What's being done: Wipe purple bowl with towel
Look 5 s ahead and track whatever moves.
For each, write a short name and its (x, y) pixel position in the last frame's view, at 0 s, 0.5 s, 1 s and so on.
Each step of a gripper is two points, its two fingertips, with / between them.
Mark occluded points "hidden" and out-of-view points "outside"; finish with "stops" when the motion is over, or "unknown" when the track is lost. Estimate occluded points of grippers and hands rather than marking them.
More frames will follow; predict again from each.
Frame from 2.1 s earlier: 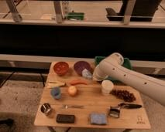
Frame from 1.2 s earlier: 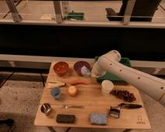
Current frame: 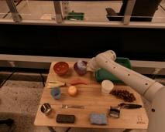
light blue towel: (82, 65) (81, 65) (81, 66) (81, 64) (81, 63) (81, 63) (80, 62) (77, 61) (76, 63) (77, 66) (78, 69)
robot's right gripper: (86, 68)/(86, 66) (85, 67)/(85, 66) (84, 68)/(84, 66) (84, 65)/(84, 64) (85, 64)/(85, 63) (86, 64)/(85, 62) (84, 63)/(84, 62) (81, 63)/(80, 62) (79, 64)/(79, 63) (79, 64)/(79, 63) (81, 70)/(81, 68)

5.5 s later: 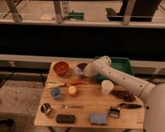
light blue towel: (80, 72) (82, 69) (83, 68) (81, 67) (79, 66) (79, 68) (80, 69) (81, 71) (82, 70) (83, 67) (82, 68)
robot's right gripper: (84, 73)/(83, 71) (85, 69)/(85, 68) (87, 69)/(87, 68) (85, 67)/(85, 66) (83, 66)/(83, 65) (82, 68)/(82, 67) (83, 70)/(82, 69) (85, 72)/(85, 70) (88, 72)/(88, 71) (88, 68)/(88, 66) (84, 66)/(84, 65)

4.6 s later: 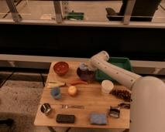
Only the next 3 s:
light blue towel: (83, 67) (82, 68) (81, 70) (80, 70) (82, 70) stops
robot's right gripper: (88, 67)/(88, 66) (83, 67)/(83, 65) (84, 69)/(84, 68) (85, 71)/(85, 70) (86, 71)/(86, 70) (86, 73)/(85, 66) (86, 76)/(86, 61)

